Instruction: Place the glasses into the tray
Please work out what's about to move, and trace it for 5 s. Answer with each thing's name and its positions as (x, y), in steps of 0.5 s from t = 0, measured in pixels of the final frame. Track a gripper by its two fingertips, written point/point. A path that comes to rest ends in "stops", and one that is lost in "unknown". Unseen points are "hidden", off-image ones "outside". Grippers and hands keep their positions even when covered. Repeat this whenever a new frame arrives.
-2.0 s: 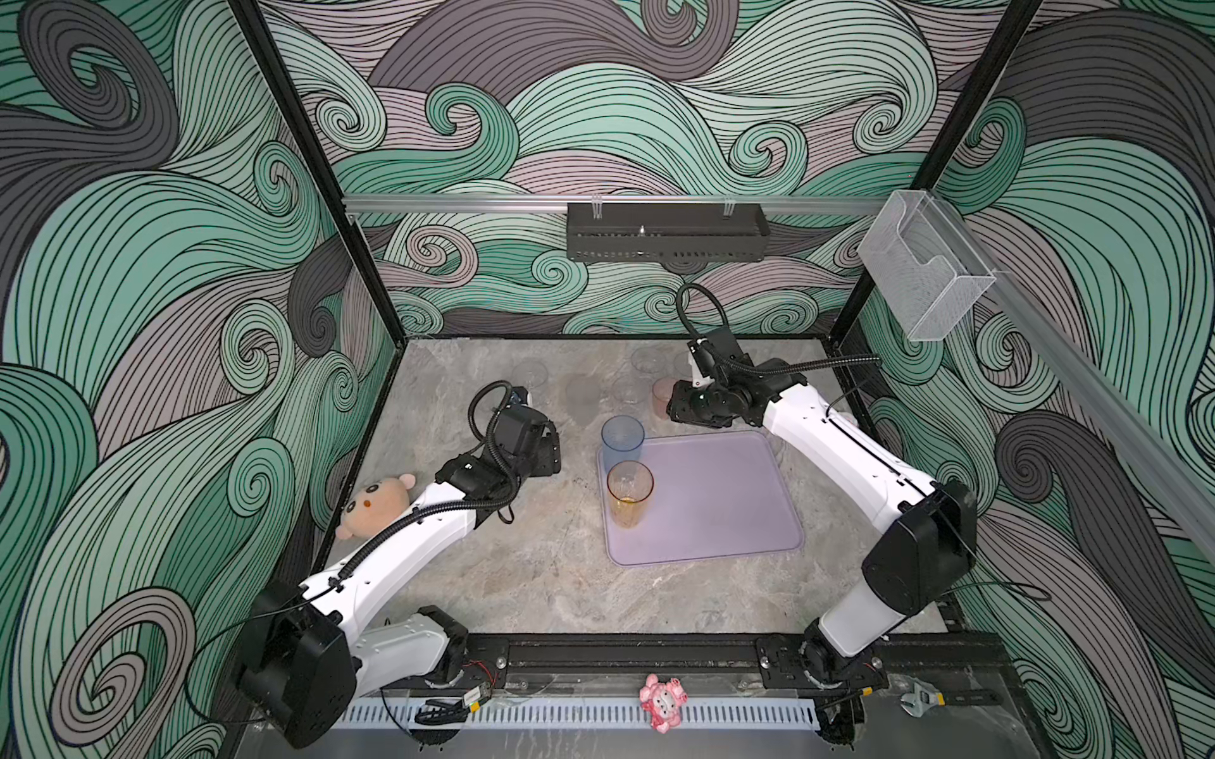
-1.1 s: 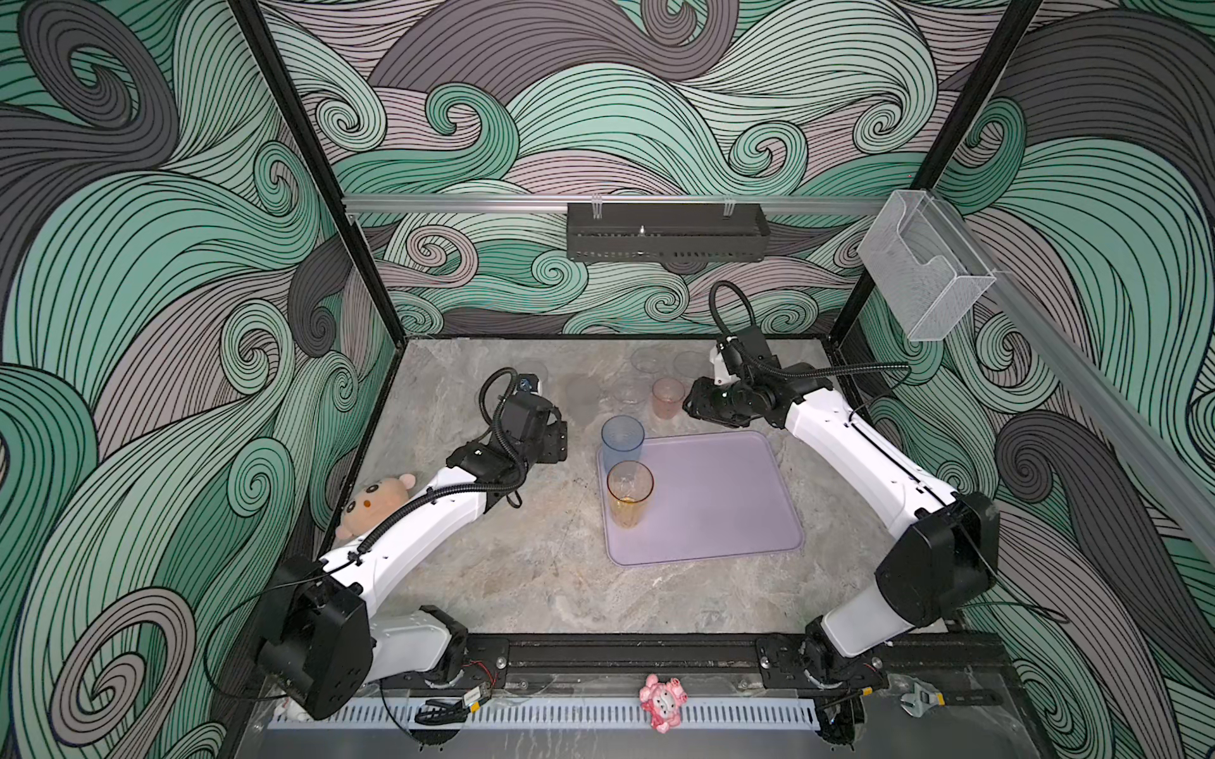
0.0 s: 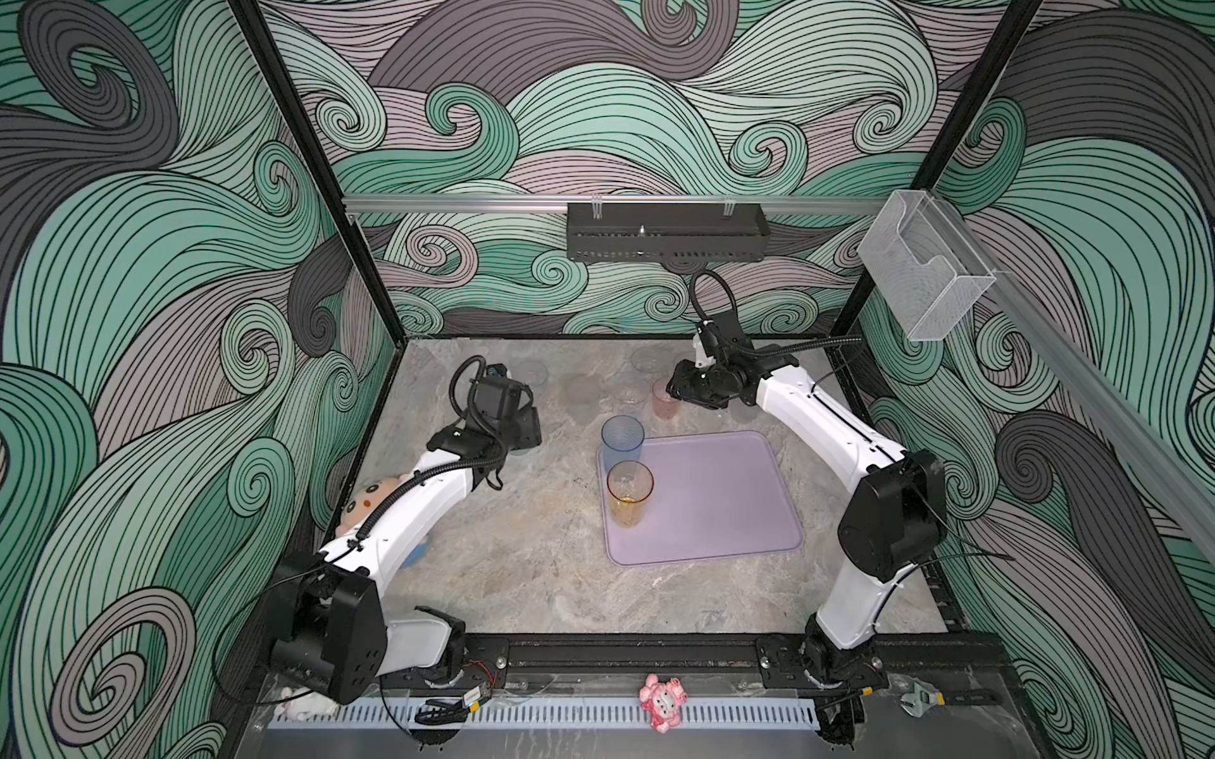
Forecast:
teal glass: hidden (516, 431) (516, 431) (520, 431) (528, 423) (537, 416) (545, 417) (552, 419) (569, 411) (585, 402) (693, 471)
robot's left gripper: (503, 426)/(535, 421) (493, 417)/(516, 410) (491, 423)/(508, 418) (499, 424)/(504, 423) (507, 418)/(508, 417) (514, 419)/(514, 418) (522, 423)/(522, 423) (529, 424)/(530, 424) (541, 432)/(542, 432) (557, 403)/(558, 403) (667, 455)/(668, 455)
robot's right gripper: (667, 388)/(687, 394) (660, 394)/(680, 399) (664, 401)/(684, 406) (663, 401)/(683, 406) (664, 405)/(684, 411) (669, 413)/(690, 418) (669, 418)/(691, 422) (673, 421)/(695, 425) (682, 436)/(705, 440) (694, 435)/(717, 439) (742, 438)/(764, 447)

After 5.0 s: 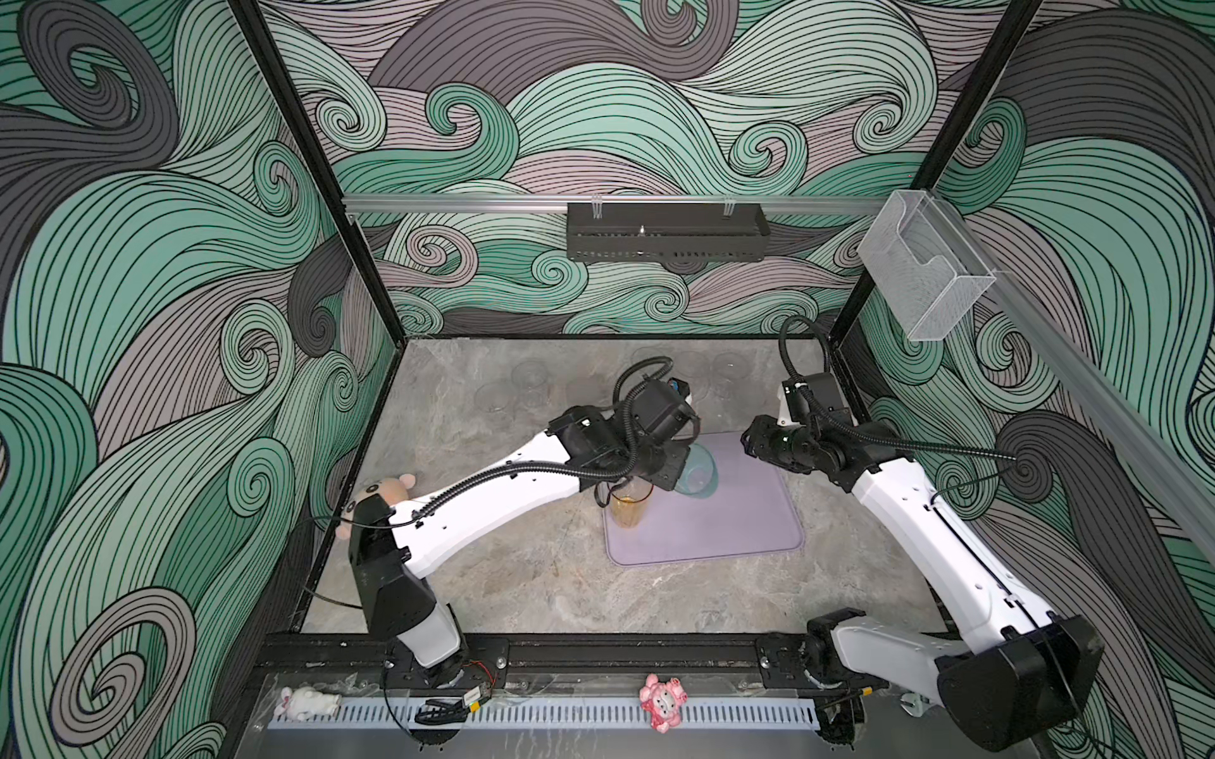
teal glass: (693, 471) (672, 526) (657, 532) (646, 535) (644, 534) (644, 533) stops
robot's left gripper: (667, 455)/(668, 456) (654, 508)/(655, 508) (637, 516)/(638, 517) (632, 517)/(633, 517) (643, 504)/(649, 508) (623, 489)/(629, 493) (550, 473)/(561, 476) (549, 475)/(560, 477) (547, 480)/(558, 481) (539, 488)/(552, 489) (527, 489)/(545, 489)
robot's right gripper: (742, 438)/(764, 447) (744, 448)/(766, 457) (739, 452)/(760, 461) (736, 453)/(757, 462) (725, 461)/(746, 469) (693, 505)/(715, 509) (667, 531)/(689, 533) (654, 535)/(675, 537) (678, 498)/(700, 501) (676, 511)/(697, 514) (675, 510)/(696, 514)

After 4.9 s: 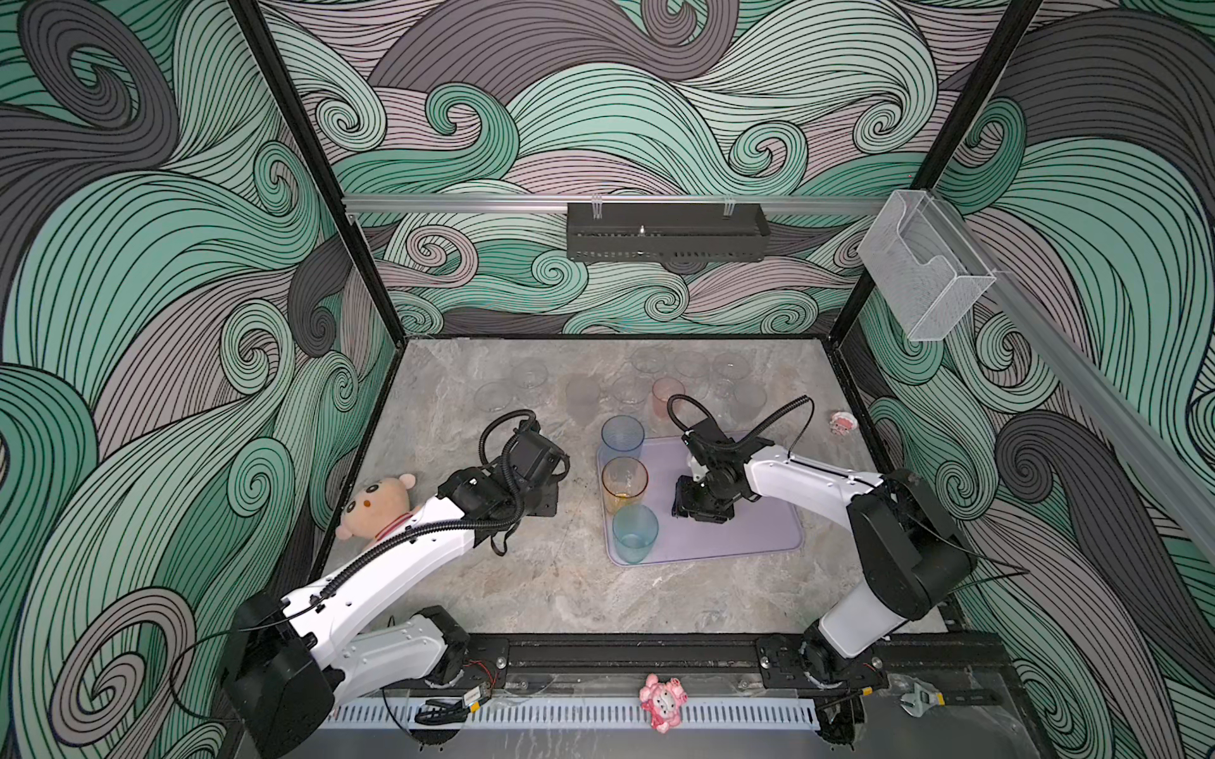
teal glass: (634, 533) (634, 533) (634, 533) (634, 533) (622, 533) (605, 531) (592, 529) stops
amber glass: (625, 486) (625, 486) (625, 486) (625, 486) (614, 486) (599, 484) (589, 482) stops
blue glass: (623, 442) (623, 442) (623, 442) (623, 442) (614, 442) (602, 440) stops
lavender tray: (701, 497) (701, 497) (701, 497) (701, 497) (690, 499) (675, 500) (664, 501) stops
robot's left gripper: (531, 487)/(546, 488) (535, 509)/(557, 508) (559, 525)/(578, 523) (562, 512)/(581, 510) (545, 505)/(564, 502) (513, 482)/(534, 478) (470, 437)/(491, 427) (500, 445)/(517, 436) (522, 461)/(538, 453) stops
robot's right gripper: (673, 514)/(694, 518) (700, 486)/(721, 493) (750, 471)/(773, 485) (767, 474)/(795, 492) (760, 486)/(784, 504) (741, 493)/(766, 510) (704, 463)/(730, 475) (663, 464)/(689, 471) (679, 390)/(704, 398) (668, 387)/(690, 393) (629, 390)/(650, 395)

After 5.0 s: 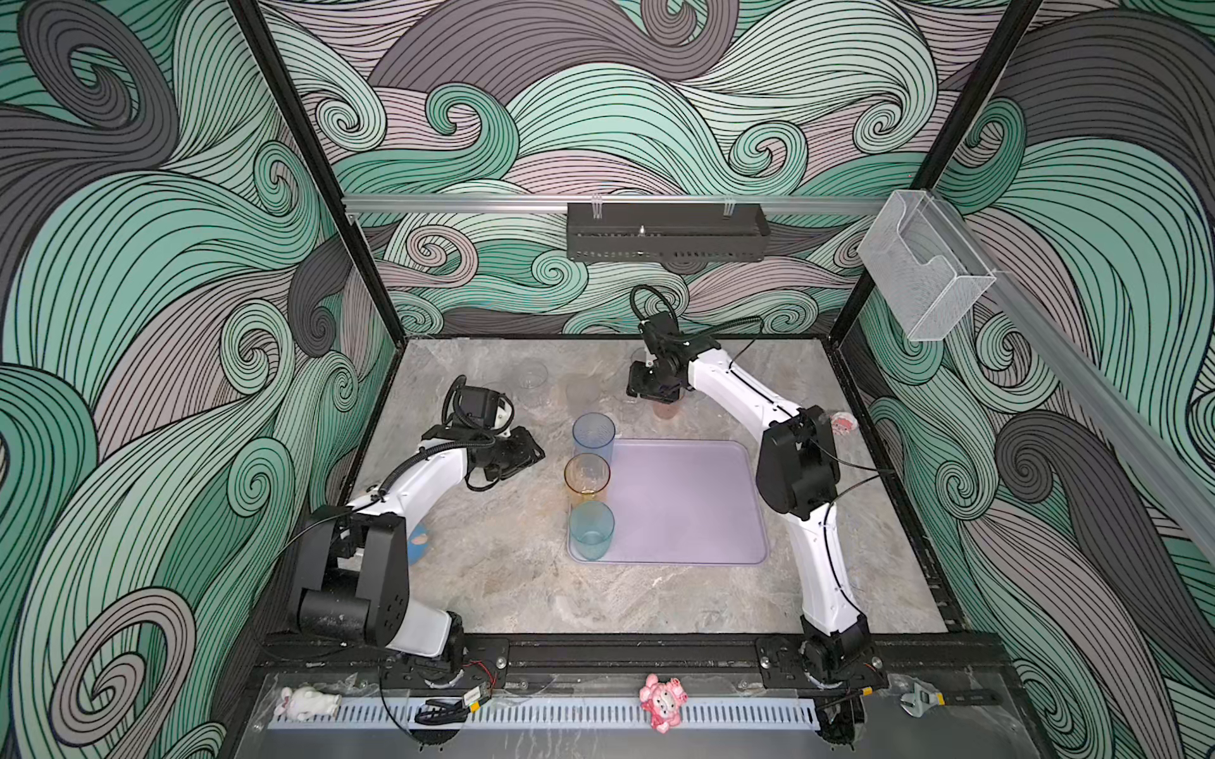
clear glass: (642, 370) (638, 375) (639, 386) (647, 408) (656, 430) (645, 443) (635, 447) stops
robot's left gripper: (530, 463)/(545, 455) (530, 462)/(546, 453) (526, 454)/(542, 446) (525, 452)/(540, 444) (536, 469)/(553, 463) (550, 489)/(568, 485) (548, 485)/(567, 481) (521, 469)/(541, 464) (487, 452)/(509, 445) (458, 416)/(477, 405) (465, 404)/(481, 394)
robot's right gripper: (629, 390)/(650, 395) (634, 393)/(649, 396) (647, 400)/(650, 400) (663, 388)/(665, 388) (687, 424)/(689, 424) (665, 446)/(666, 446) (657, 442)/(658, 442) (651, 439)/(655, 439) (645, 439)/(660, 436) (653, 431)/(672, 429) (657, 445)/(676, 443)

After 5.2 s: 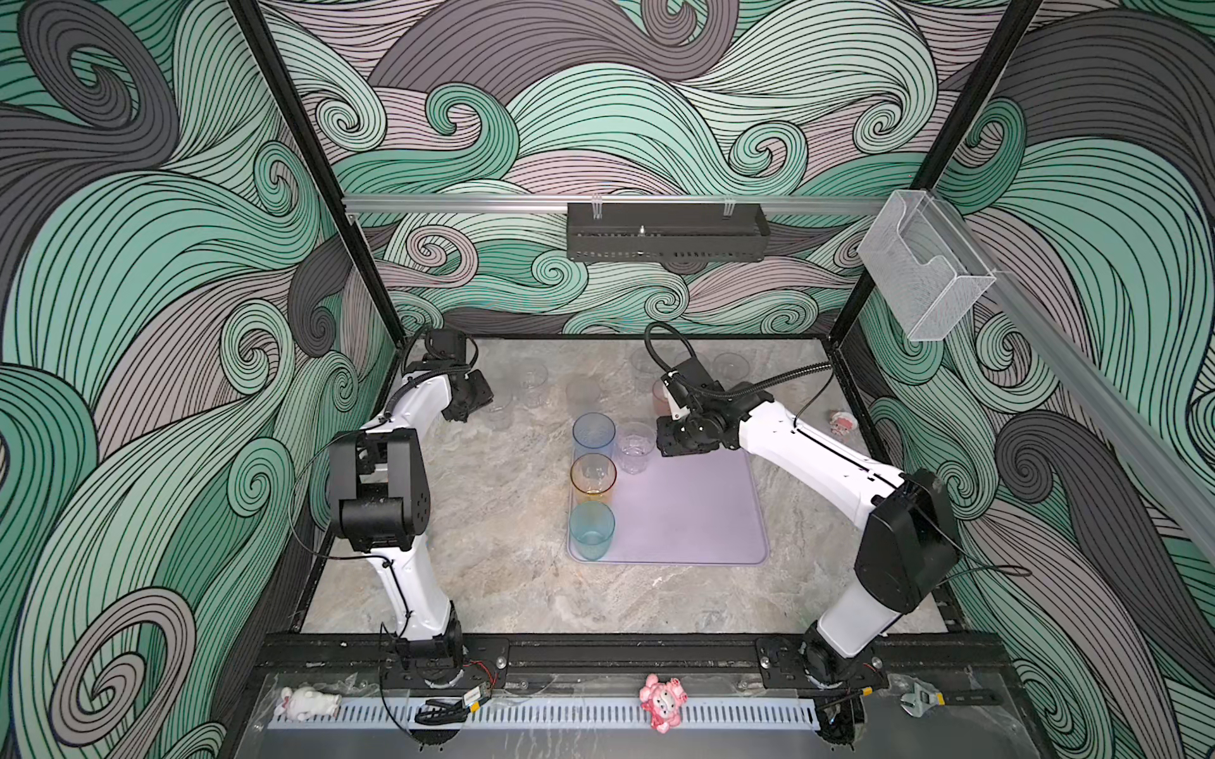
clear glass: (495, 400) (495, 400) (486, 390) (538, 383) (651, 413) (658, 456) (658, 470) (659, 476) (669, 484) (674, 488) (664, 493)
robot's left gripper: (469, 408)/(485, 399) (477, 419)/(483, 416) (471, 417)/(474, 416) (493, 359)/(496, 359) (637, 426)/(639, 427) (643, 457)/(645, 457) (647, 464)/(649, 465) (646, 470)/(649, 471) (653, 471)/(664, 474) (650, 452)/(667, 459) (556, 423)/(573, 425)
robot's right gripper: (659, 444)/(678, 442) (659, 447)/(678, 446) (656, 448)/(675, 447) (667, 438)/(687, 439) (715, 445)/(735, 451) (692, 455)/(715, 462) (665, 461)/(686, 466) (676, 471)/(684, 472) (690, 483)/(691, 483) (698, 490)/(700, 490) (687, 490)/(688, 490)

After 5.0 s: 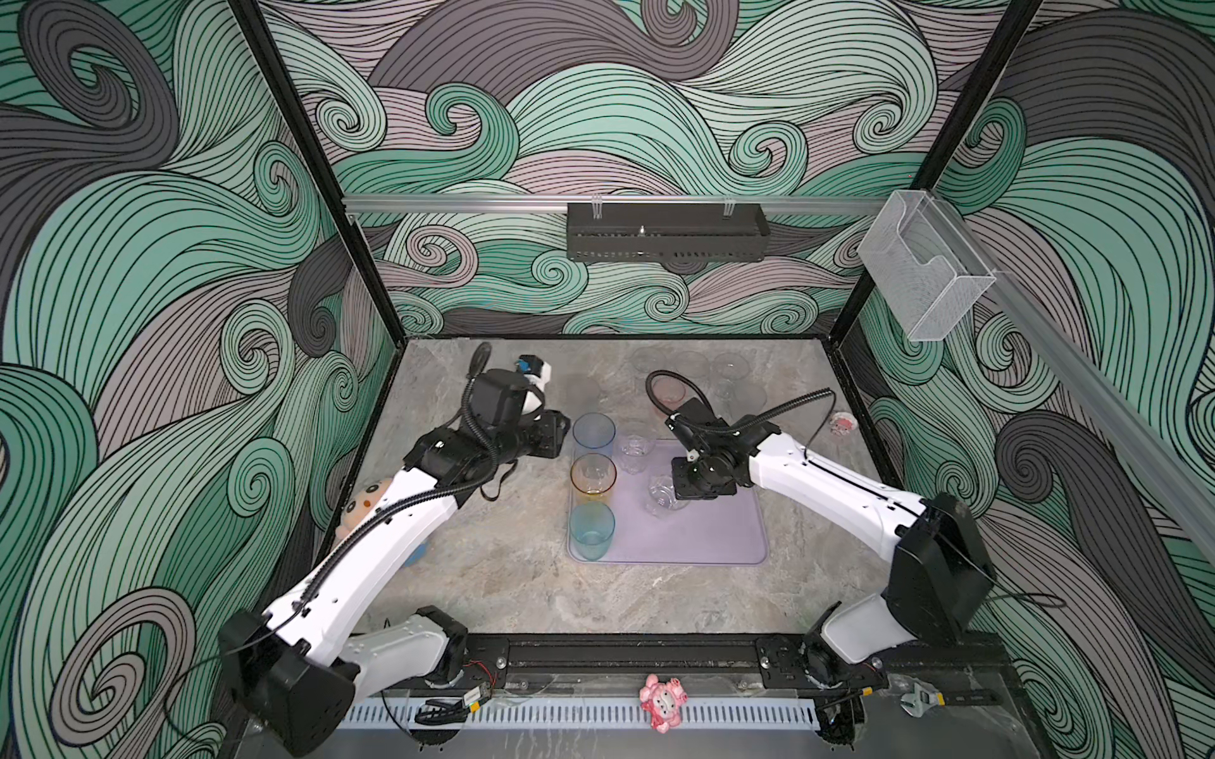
clear glass: (664, 493) (638, 478) stops
clear glass: hidden (532, 378) (532, 378) (532, 378) (532, 378) (532, 378) (532, 378) (532, 378) (539, 361) (594, 365) (638, 408)
robot's left gripper: (556, 423)/(573, 425) (516, 437)/(534, 437) (514, 439)/(531, 439) (504, 435)/(522, 433) (503, 401)/(517, 393) (506, 391)/(520, 384) (513, 388)/(525, 384) (518, 392)/(519, 391) (506, 360)/(507, 360) (566, 367)/(568, 367) (632, 434)/(633, 434)
robot's right gripper: (687, 490)/(688, 489) (656, 473)/(658, 473) (654, 475)/(657, 474) (650, 467)/(667, 463) (673, 461)/(695, 459) (681, 459)/(703, 456) (680, 466)/(702, 463) (680, 465)/(702, 463) (685, 462)/(707, 461) (686, 461)/(710, 462) (690, 452)/(720, 453)

